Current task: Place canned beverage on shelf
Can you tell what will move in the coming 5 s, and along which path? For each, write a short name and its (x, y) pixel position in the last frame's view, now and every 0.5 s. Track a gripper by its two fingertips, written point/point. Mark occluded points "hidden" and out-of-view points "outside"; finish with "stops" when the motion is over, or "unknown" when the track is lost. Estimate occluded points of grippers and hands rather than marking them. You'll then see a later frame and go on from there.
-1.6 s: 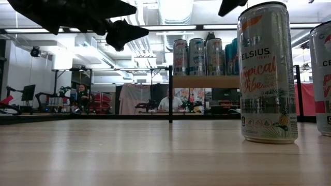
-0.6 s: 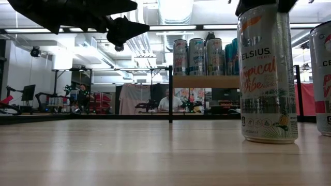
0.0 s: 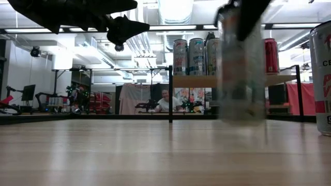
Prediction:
Celsius Tropical Vibe can with orange lettering: (241, 65) (202, 55) (162, 46) (151, 40) (152, 30) (152, 13) (149, 0) (150, 5) (150, 6) (170, 15) (197, 26)
robot's left gripper: (150, 26)/(139, 6) (150, 23)/(133, 2) (159, 46)/(146, 29) (160, 55)/(152, 43) (161, 49)/(158, 40) (162, 23)/(159, 13) outside (154, 5)/outside (152, 7)/outside (152, 11)/outside outside
robot's right gripper: (241, 40)/(231, 53) (178, 39)/(175, 42) (164, 33)/(161, 36) (154, 27)/(153, 29) (155, 10)/(156, 18) outside outside outside outside outside (193, 3)/(204, 6)

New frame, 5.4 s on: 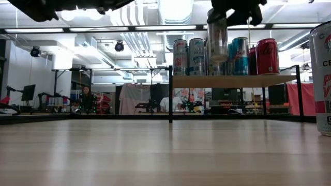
Celsius Tropical Vibe can with orange lettering: (218, 35) (216, 44) (216, 50) (218, 52) stops
robot's left gripper: outside outside (128, 5)/(129, 2) (128, 5)/(129, 3) (128, 5)/(129, 2) (128, 5)/(129, 3) (128, 5)/(129, 3) (128, 5)/(129, 3) (128, 4)/(129, 1) (130, 7)/(131, 4) (130, 7)/outside
robot's right gripper: (208, 21)/(219, 25) (206, 30)/(217, 33) (208, 36)/(220, 38) (212, 38)/(223, 39) (211, 43)/(223, 44) (210, 43)/(225, 43) (206, 30)/(222, 30) outside/(214, 0) (210, 20)/(212, 20) (218, 34)/(218, 34) outside

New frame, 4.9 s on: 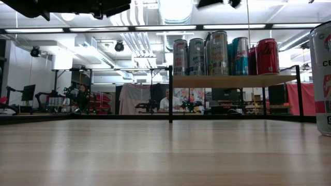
robot's left gripper: (130, 7)/(131, 3) (130, 8)/outside (132, 10)/outside (140, 1)/outside (66, 30)/(43, 4) outside outside outside outside outside outside
robot's right gripper: (199, 12)/(199, 12) outside outside outside outside outside outside outside outside outside outside

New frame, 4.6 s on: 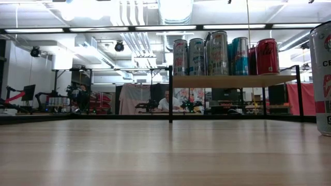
silver Celsius can with blue band: hidden hidden hidden hidden hidden hidden (100, 0) (116, 0) (133, 0) (145, 1) (169, 6)
robot's left gripper: outside outside outside outside (8, 2)/outside outside outside outside outside outside outside
robot's right gripper: outside outside outside outside outside outside outside outside outside outside (159, 9)/(169, 10)

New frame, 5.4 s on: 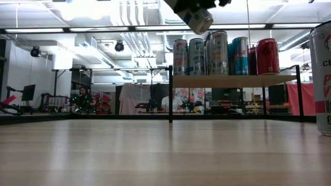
silver Celsius can with blue band: (188, 9) (185, 28) (181, 37) (184, 44) (188, 47) (189, 51) (190, 52) (190, 52) (186, 46) (182, 39) (182, 33)
robot's left gripper: outside outside outside (135, 0)/outside (135, 7)/(130, 5) (135, 7)/(130, 5) (135, 8)/(130, 6) (135, 9)/(130, 7) (139, 14)/(134, 11) (144, 2)/outside (160, 11)/outside
robot's right gripper: (176, 12)/(185, 14) (176, 27)/(187, 33) (172, 38)/(184, 42) (176, 45)/(189, 48) (179, 48)/(192, 50) (180, 55)/(192, 57) (182, 55)/(195, 58) (182, 56)/(195, 58) (177, 50)/(191, 53) (168, 35)/(182, 36) (168, 33)/(182, 33)

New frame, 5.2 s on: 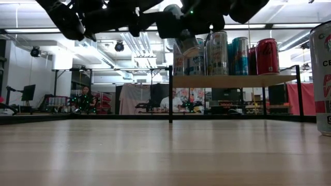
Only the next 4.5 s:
silver Celsius can with blue band: (182, 31) (180, 30) (177, 29) (180, 29) (182, 29) (186, 33) (191, 42) (196, 50) (198, 53) (198, 53)
robot's left gripper: (163, 16)/(165, 2) (162, 20)/(166, 6) (167, 17)/(171, 3) (168, 16)/(170, 6) (175, 12)/(178, 4) (185, 19)/(191, 14) (194, 36)/(202, 32) (193, 37)/(201, 34) (193, 38)/(202, 34) (187, 33)/(195, 29)
robot's right gripper: (170, 35)/(184, 33) (166, 35)/(179, 33) (165, 34)/(179, 33) (165, 35)/(179, 33) (170, 31)/(190, 26) (190, 1)/outside outside stops

